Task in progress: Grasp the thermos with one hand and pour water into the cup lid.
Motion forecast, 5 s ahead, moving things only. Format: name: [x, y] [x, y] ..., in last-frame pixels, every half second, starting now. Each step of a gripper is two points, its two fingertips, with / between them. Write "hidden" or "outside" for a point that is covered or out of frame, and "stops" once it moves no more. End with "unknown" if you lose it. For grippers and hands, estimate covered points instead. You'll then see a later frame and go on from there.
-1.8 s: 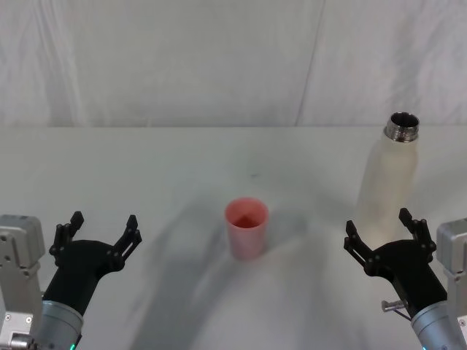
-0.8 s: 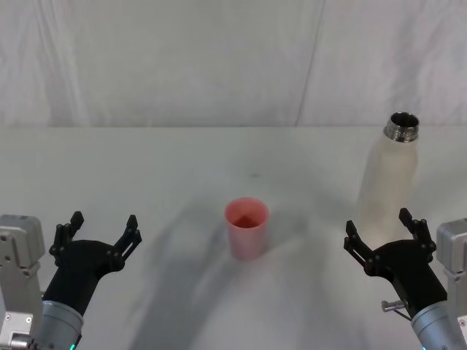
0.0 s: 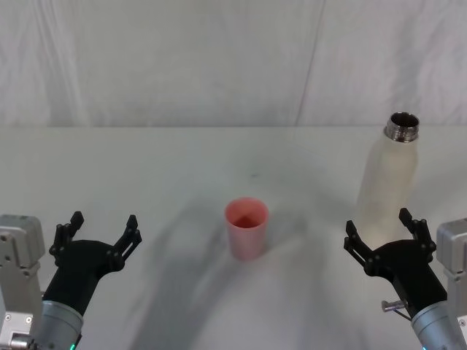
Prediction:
robot's right gripper: [350, 223]/[400, 213] [351, 223]/[402, 213] [365, 220]/[415, 213] [363, 213]/[412, 206] [362, 205]/[409, 198] [368, 195]/[415, 189] [366, 191]/[412, 184] [363, 189]/[408, 183] [360, 186]/[404, 181] [357, 184]/[401, 178] [359, 184]/[400, 178]

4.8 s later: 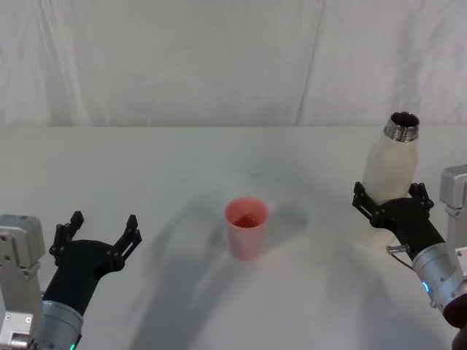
cream thermos with steel neck: [387, 182] [385, 172] [382, 162] [379, 152] [363, 147] [350, 153] [339, 164] [328, 176] [325, 181] [328, 177] [325, 175]
robot's right gripper: [357, 184]/[401, 178] [359, 184]/[400, 178] [358, 167]/[400, 157] [350, 161]/[393, 142] [339, 163]/[375, 132] [332, 169]/[361, 132] [319, 182]/[342, 144] [316, 193]/[334, 154] [315, 196]/[329, 158] [319, 192]/[331, 154] [316, 191]/[324, 152]

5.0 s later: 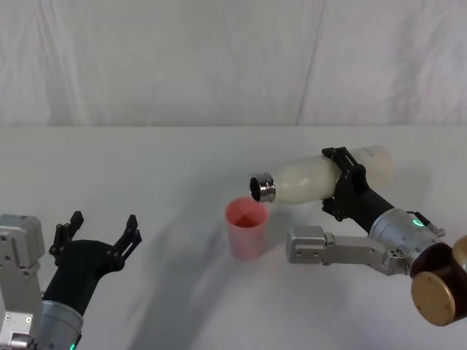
cream thermos with steel neck: [325, 175] [324, 175] [324, 174] [325, 171] [327, 168] [327, 167] [327, 168] [328, 167] [328, 166] [328, 166] [328, 162]
robot's right gripper: [316, 191]/[324, 152] [316, 190]/[323, 152] [317, 189]/[323, 151] [318, 186]/[323, 148] [319, 182]/[325, 144] [321, 181]/[326, 143] [320, 183]/[324, 145] [320, 182]/[324, 144] [320, 182]/[325, 144] [321, 181]/[326, 143] [317, 177]/[335, 138]

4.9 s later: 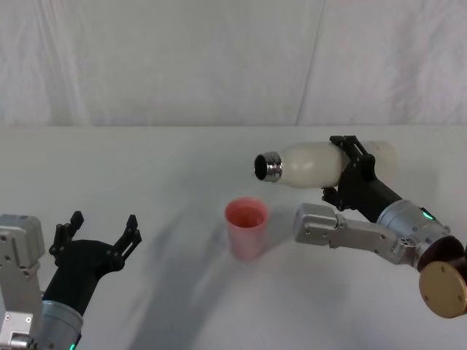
cream thermos with steel neck: [326, 165] [335, 149] [346, 139] [360, 130] [379, 125] [389, 138] [399, 151] [408, 163] [409, 170] [409, 175] [408, 177]
robot's right gripper: [317, 179]/[333, 140] [321, 164]/[348, 126] [327, 151]/[362, 115] [337, 143]/[376, 110] [354, 139]/[398, 114] [369, 147]/[414, 130] [373, 159]/[417, 146] [379, 168]/[422, 160] [382, 176]/[424, 169] [379, 179]/[421, 172] [380, 181]/[421, 174]

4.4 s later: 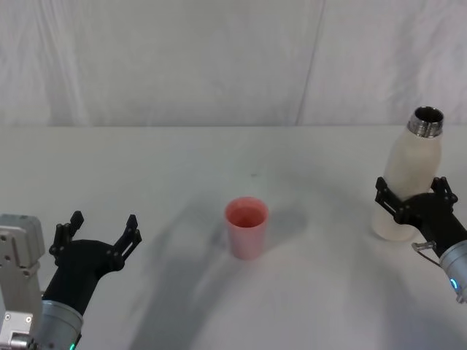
robot's right gripper: [380, 179]/[421, 172] [380, 180]/[421, 173] [381, 182]/[422, 175] [380, 182]/[421, 175] [379, 183]/[422, 175] [380, 183]/[424, 176] [382, 183]/[426, 175] [383, 185]/[427, 177] [387, 188]/[431, 181] [395, 193]/[441, 185] [393, 202]/[440, 193]

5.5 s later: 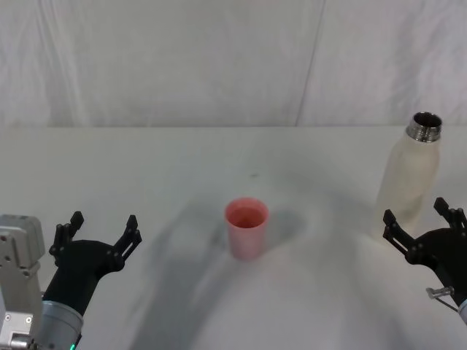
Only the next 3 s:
robot's right gripper: [387, 212]/[435, 202] [369, 219]/[416, 209] [345, 222]/[390, 209] [340, 229]/[384, 216] stops

